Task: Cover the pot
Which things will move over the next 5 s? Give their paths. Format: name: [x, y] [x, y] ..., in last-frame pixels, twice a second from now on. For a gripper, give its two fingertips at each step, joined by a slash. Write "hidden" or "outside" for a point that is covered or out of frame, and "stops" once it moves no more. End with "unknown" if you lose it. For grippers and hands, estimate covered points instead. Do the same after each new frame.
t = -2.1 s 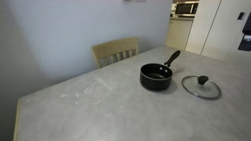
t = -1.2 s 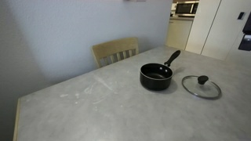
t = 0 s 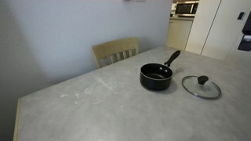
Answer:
gripper: [249, 40]/[244, 49] [229, 42]/[223, 50] [219, 46]/[215, 54] [219, 45]/[215, 54] [219, 46]/[219, 53] [218, 46]/[221, 53] [214, 49]/[224, 58] [212, 49]/[226, 57] [209, 52]/[227, 59] [202, 57]/[222, 64] [200, 62]/[220, 68]

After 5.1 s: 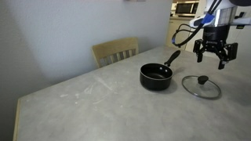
glass lid with black knob: [202, 86] [202, 86] [202, 86] [202, 86] [202, 86] [202, 87] [202, 84] [202, 82] [202, 79] [198, 72] [187, 67]
gripper: [200, 62]/[220, 68] [196, 66]/[216, 73] [192, 70]/[210, 78] [195, 72]/[212, 80] [197, 77]/[216, 84] [199, 80]/[214, 86] [201, 81]/[209, 84] [201, 80]/[208, 83] [200, 73]/[208, 76] [197, 66]/[204, 69] [186, 61]/[192, 64]

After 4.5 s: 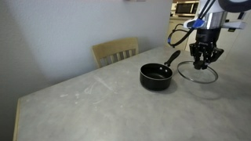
glass lid with black knob: [198, 71] [187, 67] [172, 67] [161, 66] [157, 67] [156, 68] [156, 68] [156, 68] [156, 68] [156, 68] [161, 66]
gripper: [197, 65]/[203, 68] [186, 61]/[191, 64] [171, 61]/[176, 64] [160, 60]/[164, 63] [156, 59]/[160, 62] [156, 62]/[160, 65] [156, 62]/[160, 65] [157, 62]/[161, 65] [157, 63]/[160, 66] [152, 67]/[155, 70] [165, 59]/[167, 61]

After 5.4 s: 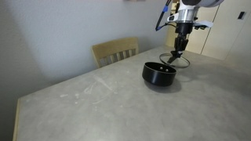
glass lid with black knob: [175, 60] [168, 61] [162, 62] [160, 64] [160, 65] [164, 67] [168, 68] [169, 69] [167, 70] [164, 70] [161, 70]
black saucepan: [160, 73] [160, 74] [160, 76] [162, 77] [163, 77] [161, 78] [159, 78] stops
gripper: [176, 56]/[178, 58] [171, 58]/[173, 59] [162, 58]/[165, 59] [161, 59]/[164, 61] [160, 61]/[162, 64] [160, 62]/[163, 64] [167, 63]/[170, 65] [169, 64]/[173, 67] [165, 64]/[168, 67] [163, 63]/[166, 67] [163, 65]/[166, 68]

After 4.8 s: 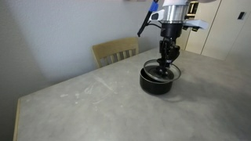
glass lid with black knob: [162, 70] [160, 70] [158, 71] [156, 71] [156, 70] [156, 70] [159, 72] stops
gripper: [163, 64]/[166, 67] [161, 66]/[164, 69] [158, 66]/[161, 69] [156, 66]/[159, 69] [156, 65]/[159, 68] [156, 65]/[159, 68] [159, 67]/[162, 70] stops

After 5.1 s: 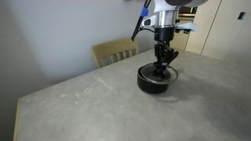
glass lid with black knob: [160, 72] [160, 72] [160, 72] [159, 73] [156, 71] [155, 71] [153, 71] [151, 69] [149, 67] stops
gripper: [159, 67]/[163, 70] [159, 67]/[163, 70] [160, 67]/[163, 70] [159, 68]/[162, 70] [156, 66]/[160, 68] [155, 64]/[158, 67] [153, 66]/[156, 69] [152, 65]/[154, 68] [149, 62]/[151, 64] [149, 61]/[151, 63] [151, 60]/[152, 63]

